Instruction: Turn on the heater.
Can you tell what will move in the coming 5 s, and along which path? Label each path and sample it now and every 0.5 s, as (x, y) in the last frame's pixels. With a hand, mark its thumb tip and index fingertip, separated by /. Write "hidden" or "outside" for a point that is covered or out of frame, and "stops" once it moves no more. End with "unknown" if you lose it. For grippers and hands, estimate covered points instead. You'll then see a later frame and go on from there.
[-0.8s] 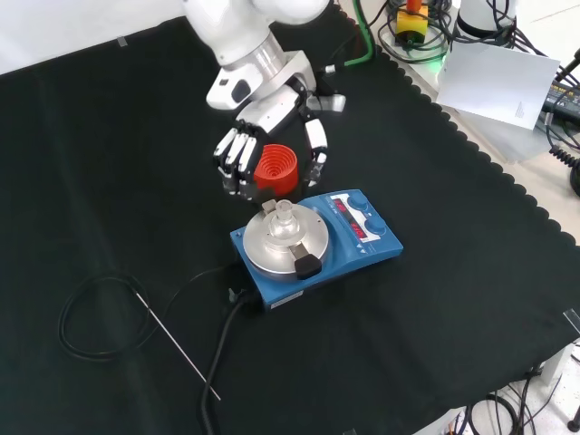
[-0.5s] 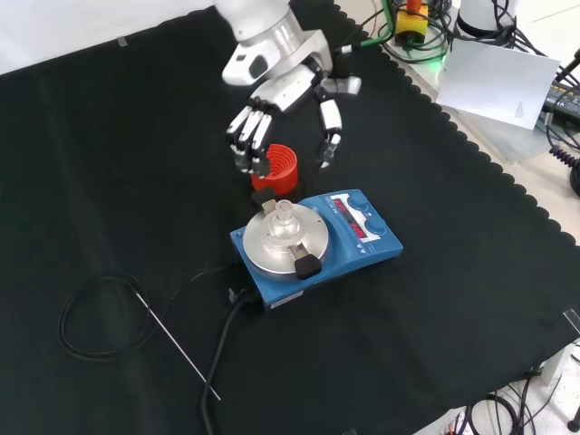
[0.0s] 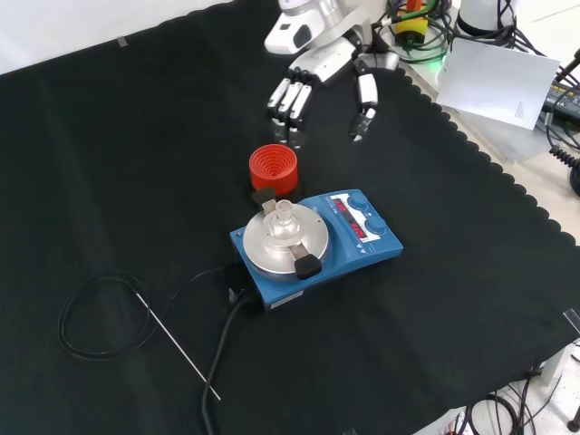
white five-fingered robot hand: (354, 141)/(296, 146) (373, 140)/(321, 148) (388, 145)/(345, 159) (399, 160)/(364, 182) (407, 167)/(371, 194) (411, 173)/(375, 204) (411, 179)/(375, 214) (407, 180)/(373, 217) (406, 180)/(372, 217) (407, 182)/(373, 220) (407, 183)/(374, 222)

